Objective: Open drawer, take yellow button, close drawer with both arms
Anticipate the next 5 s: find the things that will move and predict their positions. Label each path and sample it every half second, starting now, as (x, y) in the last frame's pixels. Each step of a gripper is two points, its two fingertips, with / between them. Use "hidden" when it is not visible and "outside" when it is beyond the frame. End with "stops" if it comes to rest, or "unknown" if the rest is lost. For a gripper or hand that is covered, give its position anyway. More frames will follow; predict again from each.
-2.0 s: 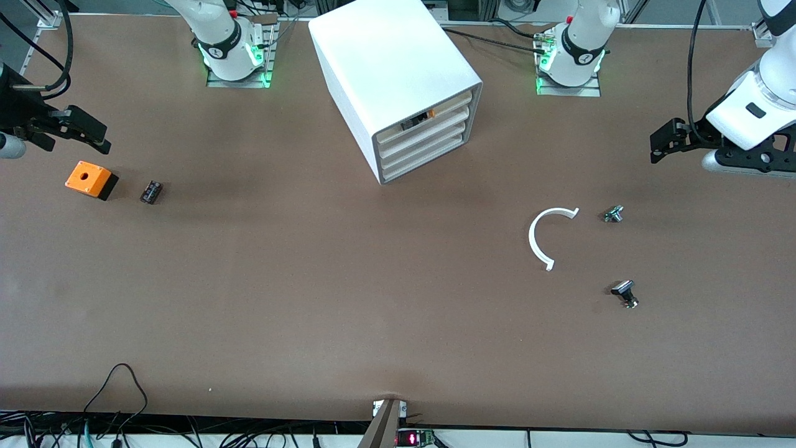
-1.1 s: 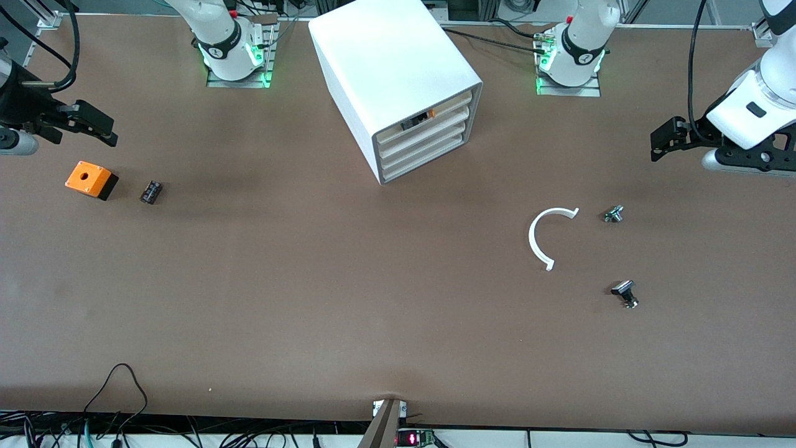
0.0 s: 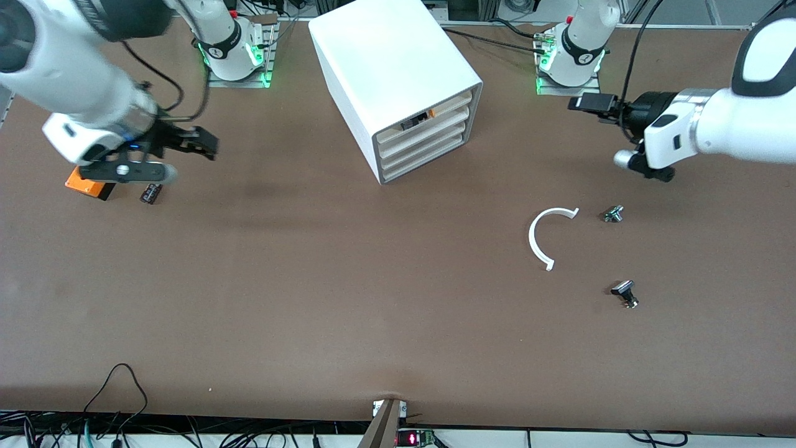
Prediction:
white drawer: (409, 90) (409, 90) (409, 90) (409, 90) (410, 91) (417, 102) (426, 116) (434, 129) (439, 138) stops
yellow button with dark body: (418, 118) (418, 118) (418, 118) (418, 118) (419, 119) (427, 128) (435, 142) (443, 156) (447, 165) (446, 165) (441, 163)
robot's left gripper: (568, 104)/(597, 117) (525, 123)/(535, 144) (480, 115)/(485, 138) (452, 106)/(457, 128) (445, 106)/(446, 113) (461, 126)/(461, 130) (481, 155)/(482, 163) (509, 163)/(522, 189) (559, 177)/(589, 198) (590, 178)/(635, 198) (601, 201)/(646, 217)
robot's right gripper: (165, 154)/(211, 156) (240, 174)/(285, 180) (290, 174)/(331, 187) (323, 163)/(361, 182) (338, 166)/(372, 189) (347, 167)/(380, 191) (380, 162)/(413, 185) (418, 145)/(441, 175) (436, 146)/(457, 175) (439, 152)/(455, 173) (441, 158)/(448, 168)

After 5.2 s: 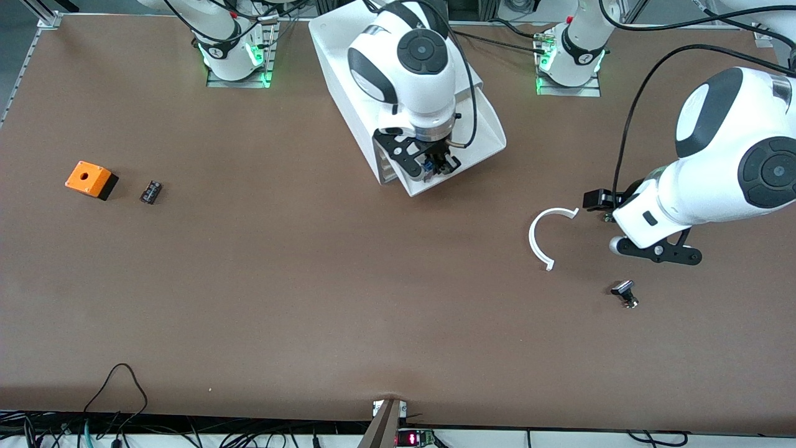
white drawer: (439, 138) (439, 138) (439, 138) (436, 133) (426, 117) (416, 101) (410, 91) stops
yellow button with dark body: (437, 162) (375, 189) (287, 222) (232, 245) (212, 236) (192, 227) (183, 223) stops
robot's left gripper: (590, 207)/(635, 213) (550, 220)/(587, 209) (502, 209)/(535, 193) (472, 189)/(505, 176) (443, 160)/(475, 150) (430, 139)/(464, 131) (430, 137)/(464, 129) (425, 131)/(459, 123) (436, 143)/(471, 136) (519, 173)/(561, 170) (626, 171)/(673, 178)
robot's right gripper: (431, 162)/(440, 171) (382, 181)/(393, 189) (271, 223)/(285, 224) (206, 254)/(220, 253) (170, 231)/(182, 229) (171, 223)/(182, 222) (170, 230)/(189, 228) (154, 227)/(189, 220) (113, 205)/(155, 196) (75, 181)/(125, 174) (74, 171)/(125, 168)

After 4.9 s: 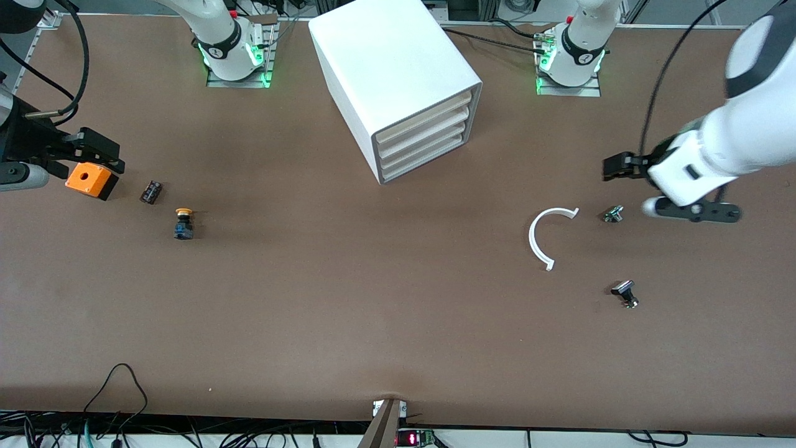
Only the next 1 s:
robot's left gripper: (609, 175)/(656, 180) (650, 164)/(700, 174) (655, 160)/(706, 166)
robot's right gripper: (70, 173)/(121, 168) (69, 160)/(122, 159) (66, 154)/(118, 154)

